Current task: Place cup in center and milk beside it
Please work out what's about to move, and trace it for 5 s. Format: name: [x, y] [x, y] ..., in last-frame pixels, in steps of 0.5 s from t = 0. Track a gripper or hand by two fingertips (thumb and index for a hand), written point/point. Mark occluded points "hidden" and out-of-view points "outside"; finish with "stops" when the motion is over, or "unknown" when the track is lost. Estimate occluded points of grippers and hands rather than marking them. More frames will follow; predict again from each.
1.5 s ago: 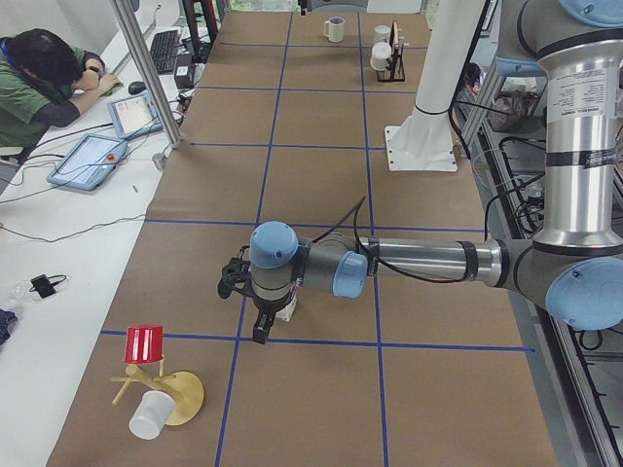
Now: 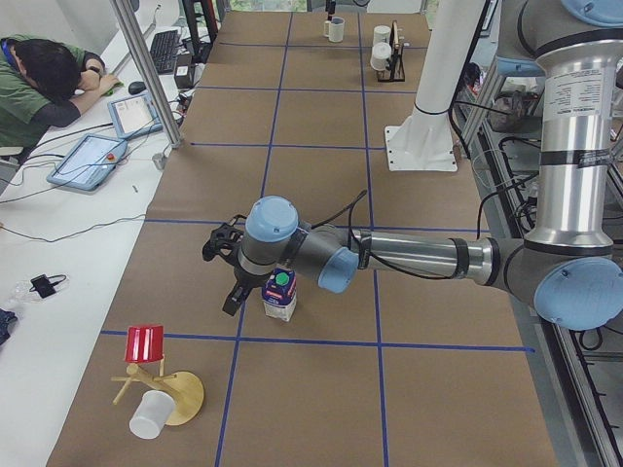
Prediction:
white mug: [335, 29] [335, 29] [328, 31] [309, 36] [289, 41] [275, 57] [280, 97] [300, 122] [310, 135] stops
human hand on the right: [111, 76]/[120, 82] [111, 76]/[120, 82] [110, 76]/[118, 82] [106, 78]/[114, 82] [102, 79]/[109, 82] stops
robot's left gripper: [233, 310]/[253, 281] [232, 308]/[252, 280] [231, 307]/[252, 279] [231, 308]/[252, 280] [232, 310]/[252, 282] [234, 313]/[253, 284] [235, 317]/[254, 287] [236, 321]/[255, 291] stops
robot's right gripper: [330, 22]/[327, 14] [337, 29]/[335, 22] [338, 31]/[338, 28] [333, 31]/[332, 30] [303, 32]/[303, 32] [276, 55]/[276, 55] [284, 100]/[284, 100] [306, 131]/[306, 130] [312, 140]/[312, 139] [302, 135]/[305, 125] [272, 103]/[275, 90]

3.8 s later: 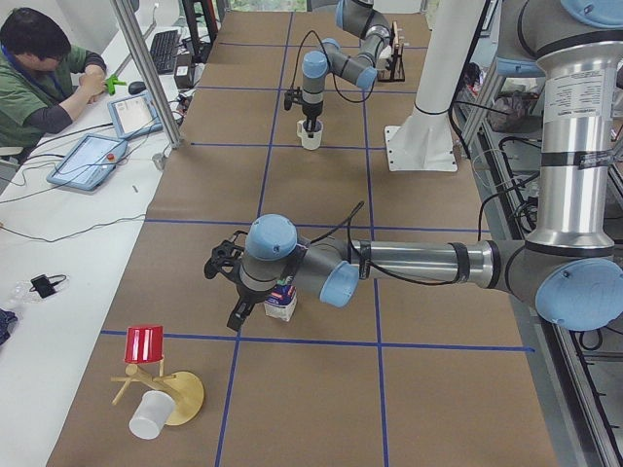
robot's left gripper: [237, 323]/[256, 293] [238, 325]/[256, 295] [238, 325]/[256, 295] [235, 322]/[255, 292] [229, 313]/[250, 284] [225, 299]/[246, 270] [234, 278]/[250, 248] [256, 281]/[269, 252] [268, 289]/[280, 261] [271, 288]/[280, 268] [273, 286]/[279, 272]
robot's right gripper: [311, 138]/[311, 137] [310, 140]/[311, 136] [288, 122]/[292, 109] [257, 76]/[258, 64] [258, 29]/[256, 19] [289, 13]/[288, 3] [304, 11]/[302, 1] stops

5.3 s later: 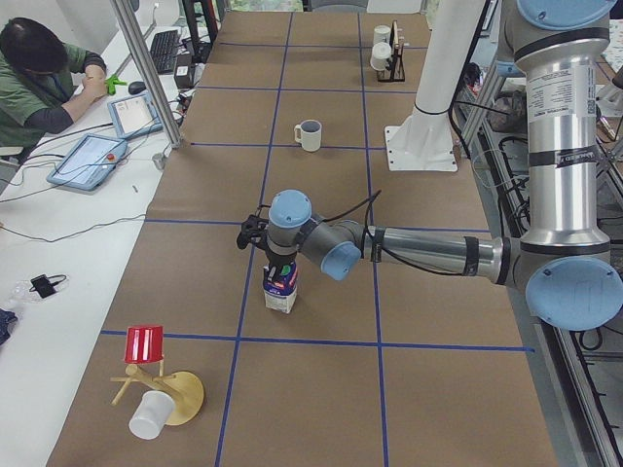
blue and white milk carton: [280, 287] [273, 244] [279, 201] [294, 158] [304, 142] [310, 140] stops
robot's left gripper: [273, 279]/[279, 265] [269, 243]/[274, 230] [267, 186]/[269, 174] [289, 140]/[289, 131] [304, 132]/[304, 124] [307, 131]/[307, 123] [307, 133]/[307, 125] [307, 133]/[307, 120] [296, 131]/[298, 114] [265, 171]/[274, 154] [245, 269]/[259, 245]

